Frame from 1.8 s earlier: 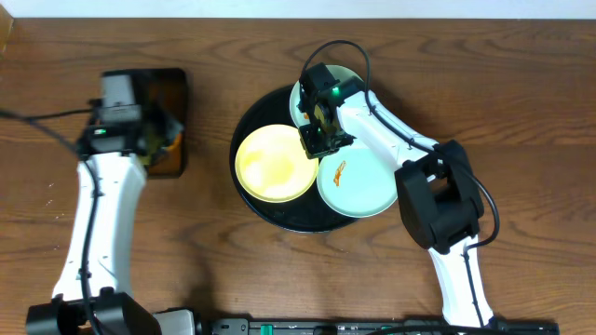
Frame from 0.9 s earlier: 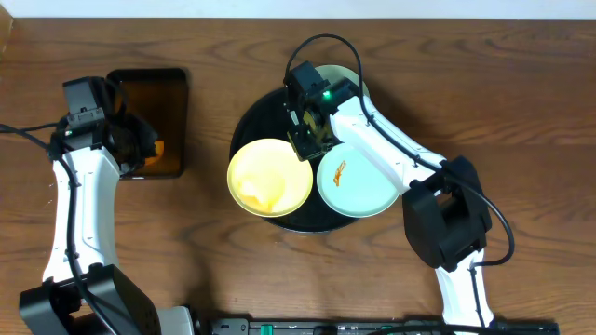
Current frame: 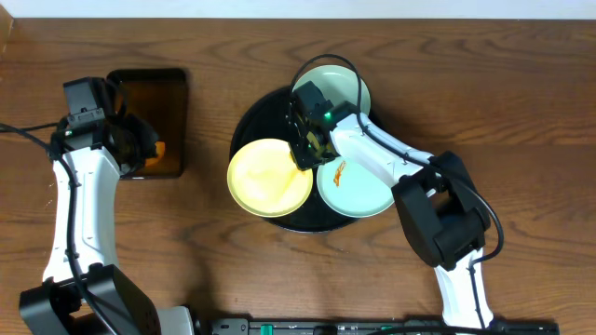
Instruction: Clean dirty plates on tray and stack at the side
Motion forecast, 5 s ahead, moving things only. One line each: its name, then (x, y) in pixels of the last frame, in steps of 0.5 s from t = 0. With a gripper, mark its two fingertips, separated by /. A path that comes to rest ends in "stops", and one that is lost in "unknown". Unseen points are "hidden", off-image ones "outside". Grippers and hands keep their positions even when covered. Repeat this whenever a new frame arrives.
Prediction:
yellow plate: (270, 178) (266, 172) (290, 146) (308, 121) (313, 116) (321, 133) (322, 140) (322, 140) (322, 140) (321, 140) (320, 132)
robot's right gripper: (298, 162)/(309, 158) (303, 160)/(303, 160) (325, 127)/(325, 127) (340, 93)/(340, 93) (322, 90)/(322, 90) (317, 93)/(317, 93) (336, 111)/(348, 106) (353, 123)/(371, 121) (346, 134)/(365, 132) (348, 137)/(362, 135) (351, 132)/(351, 132)

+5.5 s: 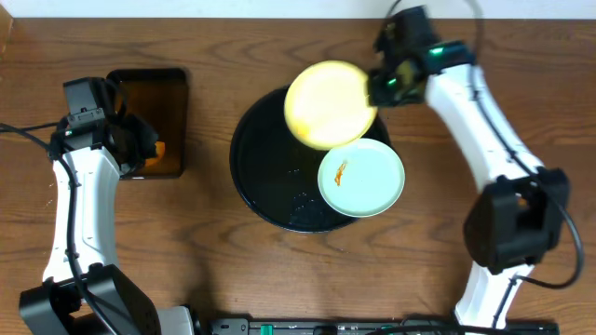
yellow plate: (331, 105) (411, 95) (445, 126) stops
pale green plate: (325, 104) (325, 104) (325, 104) (325, 104) (325, 104) (309, 117) (279, 145) (282, 162) (282, 162) (278, 161) (275, 160)
pale green plate: (361, 177) (361, 177) (361, 177) (361, 177) (361, 177) (361, 177) (363, 178) (370, 181) (370, 181) (366, 173) (363, 165)
robot's right gripper: (378, 94)/(378, 94) (475, 101)/(475, 101) (465, 123)/(492, 136) (383, 98)/(414, 106) (336, 114)/(371, 116) (345, 120)/(352, 120) (312, 145)/(312, 145) (313, 150)/(343, 147) (369, 151)/(376, 151) (366, 149)/(366, 149) (362, 139)/(362, 139)

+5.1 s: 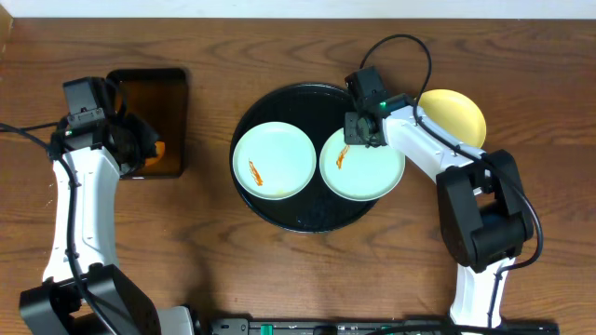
pale green plate: (362, 163) (359, 154) (357, 152) (357, 155) (357, 158) stops
orange sponge: (151, 150) (163, 145) (183, 136) (204, 140) (225, 145) (247, 149) (264, 157) (272, 157) (263, 160) (245, 156) (234, 145)
robot's left gripper: (144, 147)/(146, 145) (145, 148)/(147, 146) (181, 139)/(182, 138) (204, 141)/(205, 140) (216, 148)/(218, 147) (242, 149)/(244, 148) (263, 157)/(264, 156) (270, 155)/(271, 154) (250, 163)/(252, 163) (245, 148)/(246, 147) (268, 147)/(270, 147)
robot's right gripper: (362, 132)/(362, 132) (354, 98)/(379, 97) (278, 132)/(313, 112) (296, 142)/(313, 131) (304, 138)/(304, 138) (310, 138)/(310, 138) stops

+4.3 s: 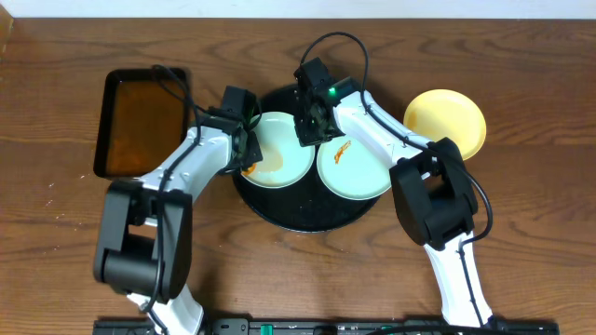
pale green plate: (274, 150) (273, 149) (273, 148) (273, 147) (274, 145) (274, 145) (271, 150) (268, 134) (306, 114) (317, 117) (319, 124)
orange sponge: (249, 160) (238, 149) (228, 139) (201, 125) (142, 118) (134, 137) stops
robot's left gripper: (239, 160)/(240, 160) (266, 143)/(267, 143) (244, 153)/(245, 153) (195, 115)/(197, 115) (128, 140)/(129, 139) (130, 139)/(132, 138) stops
robot's right gripper: (311, 137)/(311, 137) (311, 137)/(311, 137) (312, 136)/(312, 136) (312, 136)/(312, 136) (306, 108)/(312, 105) (291, 138)/(315, 128) (306, 136)/(306, 136) (306, 124)/(306, 124) (336, 101)/(336, 101) (339, 68)/(342, 67) (339, 108)/(367, 107)

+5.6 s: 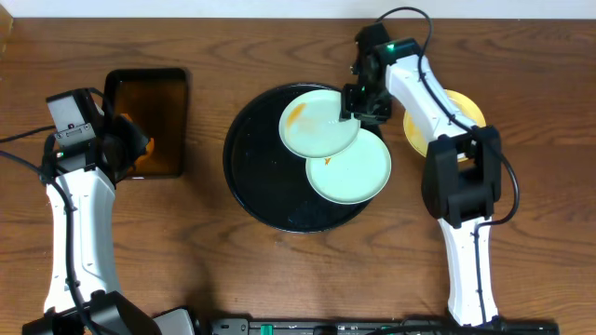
pale green plate: (319, 124) (315, 124) (317, 117) (330, 94) (338, 80) (342, 98) (389, 102) (436, 106) (512, 122) (531, 130) (530, 138)
pale green plate: (348, 166) (347, 164) (341, 167) (332, 172) stops
robot's right gripper: (342, 119)/(361, 122) (342, 116)/(358, 121) (350, 114)/(350, 114) (372, 97)/(372, 97) (375, 62)/(375, 62) (351, 60)/(351, 60) (361, 72)/(361, 72) (495, 76)/(495, 76) (491, 103)/(494, 104) (488, 113)/(512, 125) (485, 137)/(505, 148)

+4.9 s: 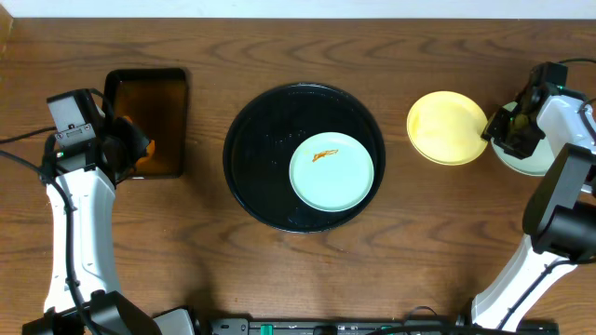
yellow plate: (448, 128) (448, 128) (448, 128) (448, 128) (448, 128) (448, 128) (429, 119) stops
pale green plate: (530, 138) (531, 139) (531, 139) (531, 139) (537, 145) (542, 171) (510, 153) stops
robot's right gripper: (485, 138)/(505, 149) (483, 141)/(502, 150) (502, 127)/(527, 141) (503, 149)/(529, 161) (495, 157)/(519, 165) (498, 161)/(498, 161) (469, 134)/(469, 134) (466, 141)/(466, 141) (500, 132)/(529, 153) (514, 177)/(533, 199) (535, 187)/(541, 198)

